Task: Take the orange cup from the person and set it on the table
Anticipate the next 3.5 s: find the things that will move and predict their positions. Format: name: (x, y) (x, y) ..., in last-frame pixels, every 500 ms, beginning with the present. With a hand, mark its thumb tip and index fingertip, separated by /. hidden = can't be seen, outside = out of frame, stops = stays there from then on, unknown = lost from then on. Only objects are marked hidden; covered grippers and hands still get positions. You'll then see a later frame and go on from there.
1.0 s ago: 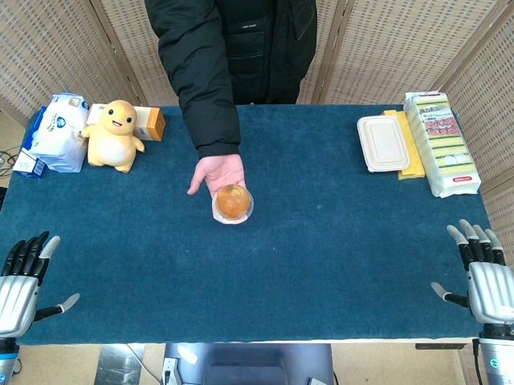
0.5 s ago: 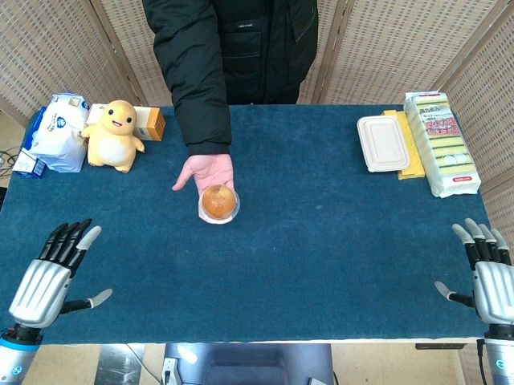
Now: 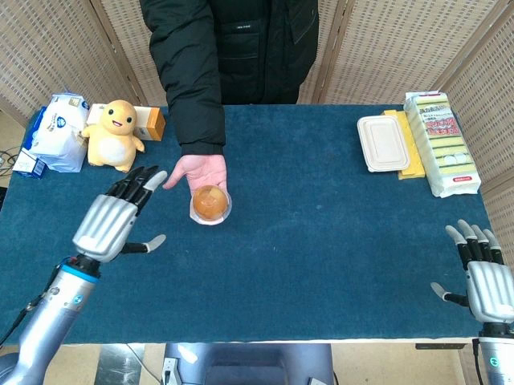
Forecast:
orange jelly cup: (211, 204) (207, 202) (208, 203) (206, 203) (172, 207) (135, 223) (141, 237) (144, 239)
left robot hand: (165, 237)/(165, 172) (202, 226)/(209, 167) (216, 218)/(215, 176) (214, 218)/(210, 179) (180, 225)/(175, 184) (143, 237)/(138, 203) (141, 249)/(136, 209) (132, 253)/(126, 197)
person's hand: (164, 187)/(193, 217) (160, 184)/(190, 216) (162, 184)/(192, 216) (166, 183)/(197, 216) (168, 180)/(204, 212) (164, 174)/(207, 205) (162, 168)/(203, 198) (163, 167)/(203, 197)

